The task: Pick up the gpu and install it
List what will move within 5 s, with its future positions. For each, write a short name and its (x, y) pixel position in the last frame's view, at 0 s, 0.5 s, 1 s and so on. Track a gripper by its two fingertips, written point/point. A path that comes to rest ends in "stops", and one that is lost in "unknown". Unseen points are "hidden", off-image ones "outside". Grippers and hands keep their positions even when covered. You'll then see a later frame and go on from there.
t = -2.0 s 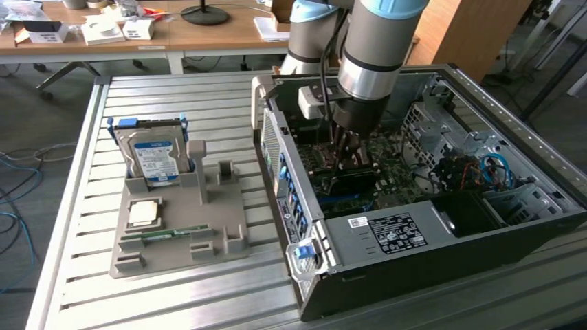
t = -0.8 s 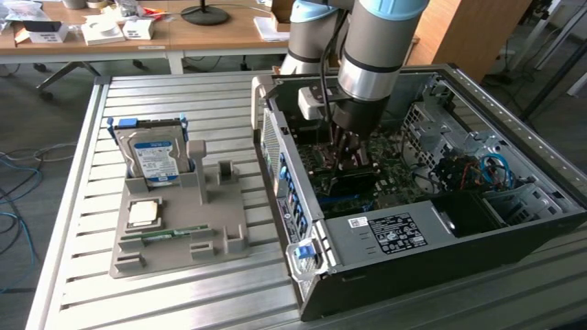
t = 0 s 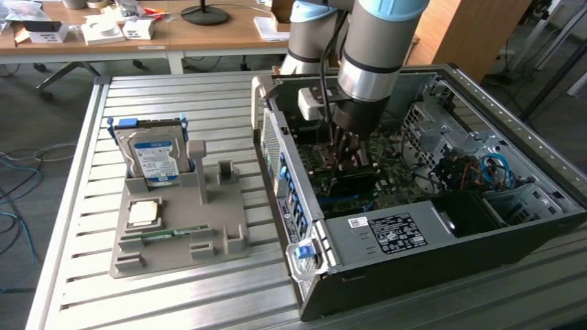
gripper: (340, 172)/(340, 172) (340, 172)/(340, 173) (339, 173)/(339, 173) (339, 173)/(339, 173) (339, 174)/(339, 174) (339, 174)/(339, 174) (340, 171)/(340, 172) (341, 167)/(341, 167) (343, 161)/(343, 162) (344, 156)/(344, 156) (345, 152)/(346, 152)

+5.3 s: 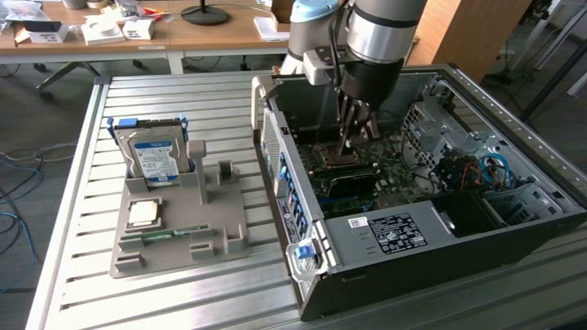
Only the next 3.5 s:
gripper: (346, 150)/(346, 151) (347, 147)/(347, 147) (348, 143)/(349, 143) (349, 140)/(349, 140) (350, 140)/(350, 140) (351, 140)/(351, 140) (354, 139)/(354, 139) (356, 139)/(356, 139)

